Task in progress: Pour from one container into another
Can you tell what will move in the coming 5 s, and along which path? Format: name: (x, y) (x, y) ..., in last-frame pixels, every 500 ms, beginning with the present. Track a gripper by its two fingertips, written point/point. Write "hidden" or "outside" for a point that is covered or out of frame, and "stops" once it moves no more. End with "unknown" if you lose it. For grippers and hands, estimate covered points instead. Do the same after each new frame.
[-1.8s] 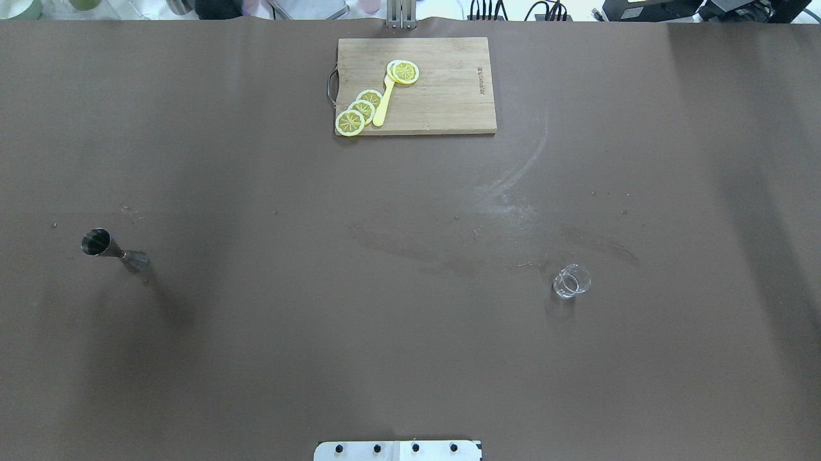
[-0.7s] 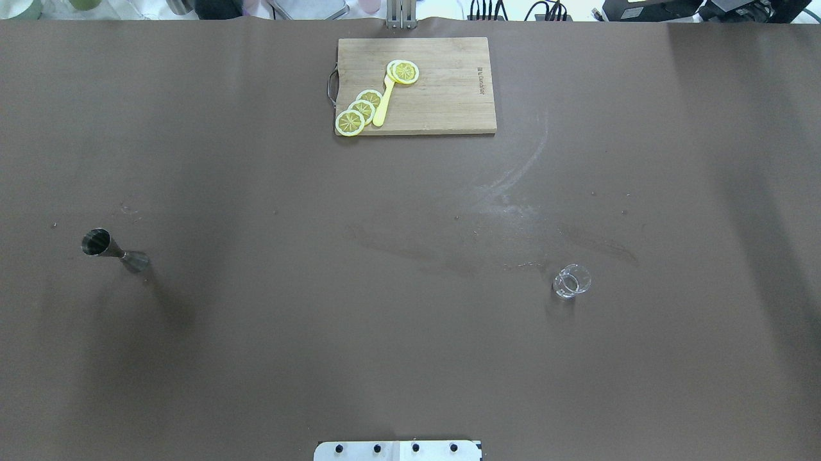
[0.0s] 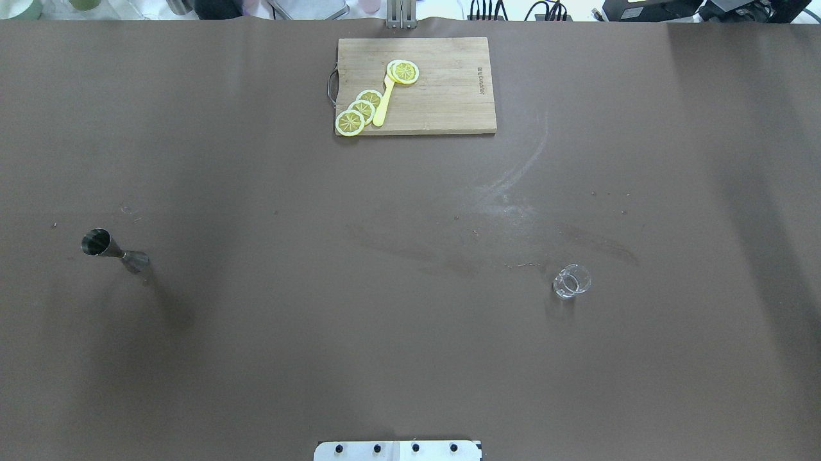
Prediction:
robot's right gripper: outside outside outside outside outside outside outside outside (782, 152)/(819, 137) (724, 172)/(753, 150) (685, 192)/(710, 167)

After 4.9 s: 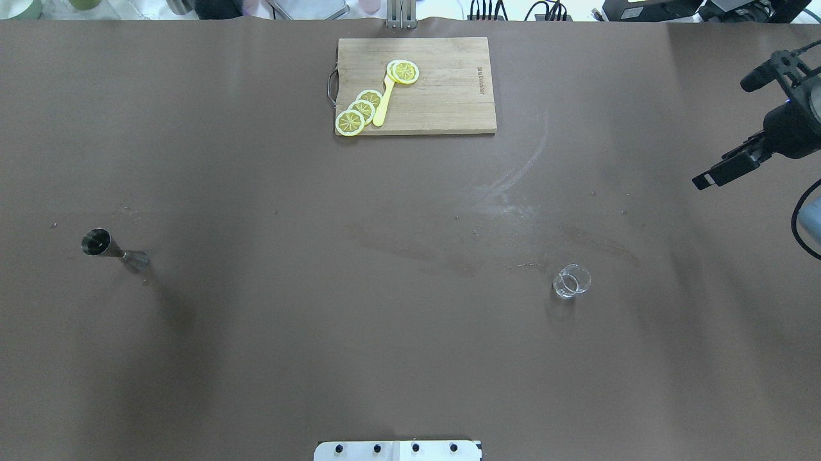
robot's left gripper: outside outside outside outside outside outside/(7, 251) outside/(43, 277) (27, 261)/(67, 291) (38, 267)/(79, 291) (26, 264)/(73, 284) (42, 274)/(90, 293)
robot's right gripper: (694, 187)/(722, 164) (668, 208)/(687, 178) (656, 229)/(668, 192) (641, 248)/(646, 206) (655, 268)/(651, 220) (653, 273)/(649, 226) (648, 276)/(644, 229) (632, 292)/(624, 243) (610, 293)/(603, 244) (596, 299)/(588, 251) (586, 305)/(578, 259)

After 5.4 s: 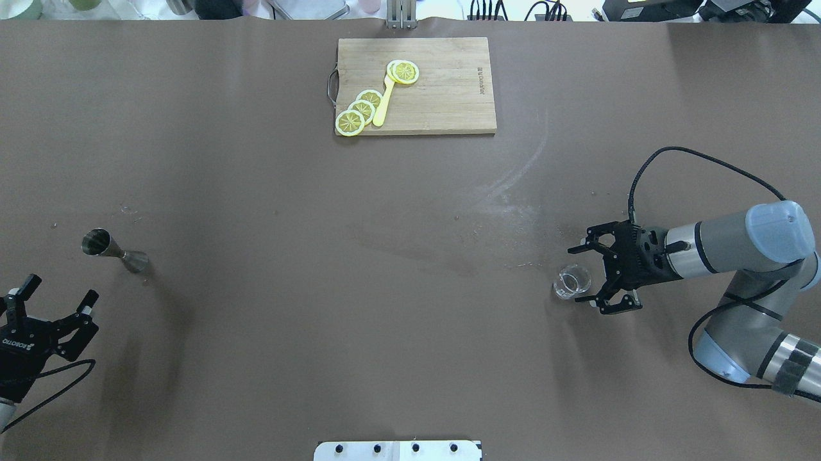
steel jigger: (114, 251) (114, 251) (114, 251) (114, 251) (114, 251) (114, 251) (115, 251) (116, 249) (132, 245) (199, 233) (265, 222)
small clear glass cup: (572, 282) (572, 282) (572, 282) (572, 281) (575, 276) (599, 238) (631, 196) (640, 181) (650, 163) (667, 136) (685, 109)
robot's left gripper: (42, 276)/(95, 291) (47, 281)/(101, 288) (64, 287)/(114, 293) (77, 281)/(126, 286) (88, 268)/(137, 271) (102, 255)/(150, 256) (107, 245)/(149, 246) (119, 239)/(139, 239) (131, 235)/(142, 235) (191, 225)/(202, 226) (274, 214)/(285, 218)
robot's right gripper: (578, 301)/(570, 256) (571, 303)/(565, 262) (569, 301)/(563, 265) (568, 300)/(562, 268) (569, 293)/(565, 268) (588, 258)/(585, 233) (623, 210)/(622, 183) (633, 197)/(632, 170) (634, 183)/(633, 155) (650, 137)/(651, 108) (666, 132)/(666, 98)

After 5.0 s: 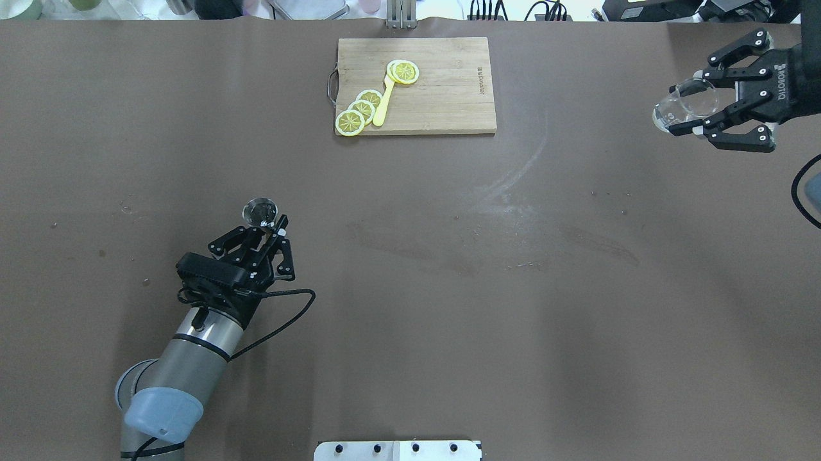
steel jigger: (267, 222) (345, 200) (406, 175) (431, 143) (453, 114) (456, 118) (456, 123) (453, 124) stops
small clear glass cup: (685, 109) (700, 115) (709, 120) (704, 123) (695, 121) (658, 79) (621, 37) (571, 34) (536, 35) (519, 33) (512, 22)
robot's left gripper: (275, 214)/(286, 217) (360, 187)/(370, 192) (408, 163)/(418, 169) (426, 120)/(437, 128) (451, 113)/(462, 120) (452, 116)/(463, 123) (455, 123)/(465, 131) stops
robot's right gripper: (666, 132)/(667, 99) (689, 141)/(686, 104) (690, 147)/(685, 111) (688, 148)/(684, 112) (677, 151)/(672, 115) (639, 109)/(634, 76) (607, 67)/(601, 34) (554, 67)/(546, 33) (536, 72)/(523, 39) (527, 72)/(511, 42) (516, 63)/(501, 34)

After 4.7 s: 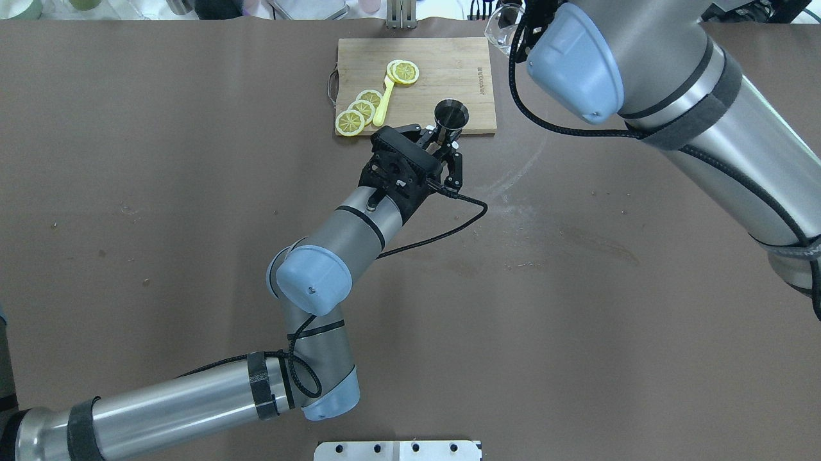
robot's left gripper: (449, 125)/(459, 132) (450, 124)/(460, 132) (448, 125)/(458, 132) (447, 125)/(458, 132) (454, 119)/(464, 126) (459, 111)/(470, 118) (459, 108)/(470, 115) stops
robot's right gripper: (517, 66)/(502, 37) (520, 65)/(506, 36) (520, 72)/(506, 44) (513, 89)/(499, 62) (512, 106)/(498, 81) (513, 111)/(500, 87) (515, 111)/(503, 88) (511, 108)/(499, 87) (512, 109)/(501, 90) (512, 109)/(501, 91) (512, 103)/(500, 85)

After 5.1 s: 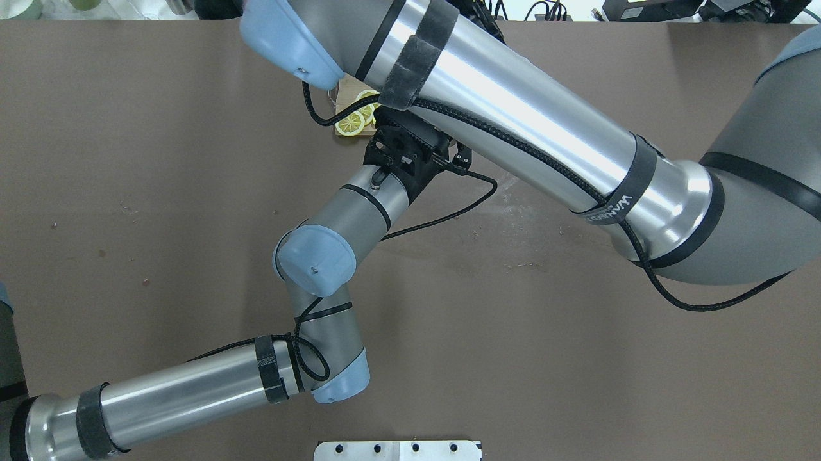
steel jigger: hidden (457, 109) (451, 106) (384, 104) (271, 113) (167, 133) (99, 177) (71, 208) (59, 236) (46, 240) (16, 231)
small clear glass cup: hidden hidden hidden (559, 36) (580, 68) (601, 97) (614, 112) (608, 129) (597, 161) (592, 185) (596, 186)
robot's left gripper: (459, 102)/(469, 109) (458, 102)/(469, 109) (453, 105)/(464, 112) (390, 103)/(400, 110) (285, 90)/(294, 99) (178, 130)/(187, 138) (119, 168)/(127, 174) (92, 204)/(101, 208) (82, 232)/(92, 235) (64, 233)/(74, 235) (28, 222)/(39, 222)
robot's right gripper: (511, 98)/(499, 79) (513, 83)/(499, 62) (540, 61)/(523, 36) (571, 71)/(553, 42) (594, 104)/(576, 74) (599, 130)/(585, 99) (605, 137)/(596, 108) (603, 148)/(597, 121) (585, 185)/(578, 160) (587, 204)/(579, 180) (592, 203)/(585, 180)

